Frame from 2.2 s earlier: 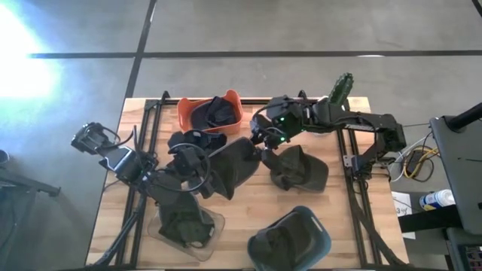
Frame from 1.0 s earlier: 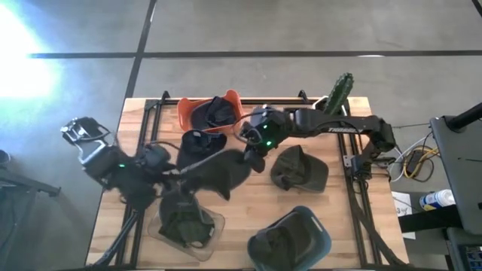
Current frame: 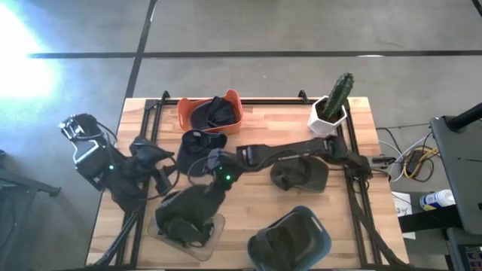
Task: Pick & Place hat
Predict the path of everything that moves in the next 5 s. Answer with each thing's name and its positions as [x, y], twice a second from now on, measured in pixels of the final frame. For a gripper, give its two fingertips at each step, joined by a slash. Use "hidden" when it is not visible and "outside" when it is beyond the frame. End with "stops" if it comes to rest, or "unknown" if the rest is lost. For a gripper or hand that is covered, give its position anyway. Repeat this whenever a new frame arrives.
dark green cap: [187, 212] [188, 216] [189, 219] stops
navy blue cap: [199, 152] [199, 152] [199, 152] [199, 152] [199, 152] [199, 152] [202, 154] [200, 154] [200, 154] [202, 139] [204, 112]
robot's left gripper: [175, 155]/[181, 164] [170, 157]/[177, 165] [169, 155]/[175, 162] [166, 141]/[173, 148] [164, 140]/[172, 143] [171, 139]/[180, 141] [178, 141]/[186, 143] [178, 150]/[185, 152] [182, 161]/[189, 163] [194, 161]/[196, 161] [201, 141]/[201, 141]
robot's right gripper: [208, 197]/[208, 197] [210, 206]/[210, 206] [208, 203]/[210, 198] [207, 182]/[209, 175] [217, 152]/[221, 146] [221, 140]/[226, 134] [221, 139]/[226, 134] [223, 141]/[227, 135] [223, 141]/[227, 135] [224, 140]/[228, 134] [228, 124]/[232, 116]

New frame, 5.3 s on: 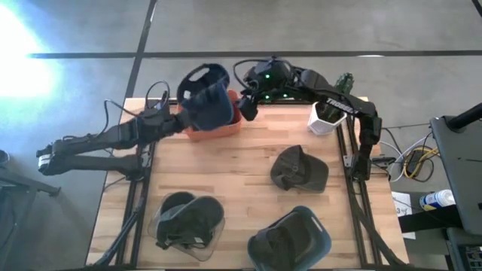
navy blue cap: [205, 96] [213, 105] [210, 107] [211, 107] [210, 107] [209, 106] [208, 106] [208, 107] stops
robot's left gripper: [197, 114]/[197, 114] [207, 120]/[207, 120] [203, 117]/[203, 117] [210, 119]/[210, 119] [209, 122]/[209, 122] [207, 122]/[207, 121] [202, 116]/[202, 115] [208, 117]/[208, 113] [204, 105]/[204, 104] [201, 120]/[200, 121] [205, 124]/[205, 125]
robot's right gripper: [235, 103]/[241, 95] [240, 109]/[246, 103] [238, 109]/[244, 104] [238, 107]/[244, 102] [238, 108]/[244, 103] [240, 113]/[246, 108] [237, 113]/[243, 107] [236, 110]/[242, 104] [234, 112]/[239, 106] [259, 132]/[263, 124] [299, 173]/[303, 165]

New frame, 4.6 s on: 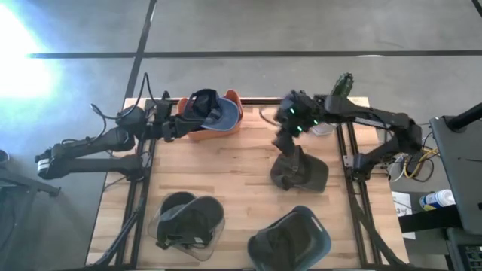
charcoal gray cap: [299, 169] [299, 169] [299, 169] [298, 169] [296, 168] [286, 171] [283, 203] [290, 237] [290, 240] stops
robot's left gripper: [202, 120]/[200, 122] [206, 126]/[205, 127] [206, 128]/[205, 129] [206, 128]/[205, 130] [206, 128]/[206, 130] [207, 129]/[206, 130] [207, 135]/[207, 136] [207, 135]/[207, 135] [207, 136]/[207, 136] [207, 136]/[207, 136] [197, 148]/[194, 150]
robot's right gripper: [270, 141]/[274, 134] [303, 175]/[306, 167] [313, 193]/[313, 184] [303, 188]/[304, 179] [302, 180]/[302, 180] [288, 175]/[288, 175] [297, 216]/[297, 216] [306, 257]/[306, 255] [307, 256]/[305, 251] [308, 240]/[306, 227] [308, 202]/[310, 190]

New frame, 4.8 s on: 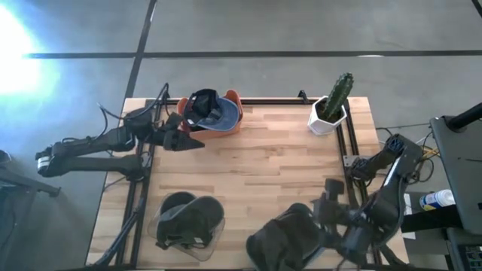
robot's left gripper: [204, 144]/[203, 144] [182, 155]/[177, 157] [168, 170]/[161, 174] [152, 175]/[145, 180] [155, 184]/[148, 186] [155, 186]/[151, 182] [145, 186]/[139, 183] [145, 187]/[140, 183] [146, 186]/[139, 184] [130, 185]/[122, 184] [158, 144]/[152, 147]
robot's right gripper: [309, 216]/[311, 204] [320, 178]/[323, 166] [322, 167]/[323, 158] [310, 183]/[305, 175] [299, 176]/[296, 169] [296, 178]/[296, 171] [301, 176]/[300, 169] [311, 167]/[308, 160] stops

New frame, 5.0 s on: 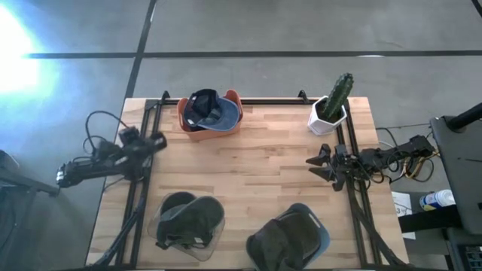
robot's left gripper: [156, 149]/[150, 152] [179, 157]/[176, 162] [190, 157]/[189, 163] [191, 154]/[191, 159] stops
robot's right gripper: [308, 169]/[306, 162] [308, 169]/[306, 162] [308, 169]/[306, 162] [308, 169]/[306, 162] [308, 169]/[306, 162] [308, 169]/[306, 162] [314, 179]/[310, 169] [310, 171]/[307, 161] [311, 175]/[308, 166] stops

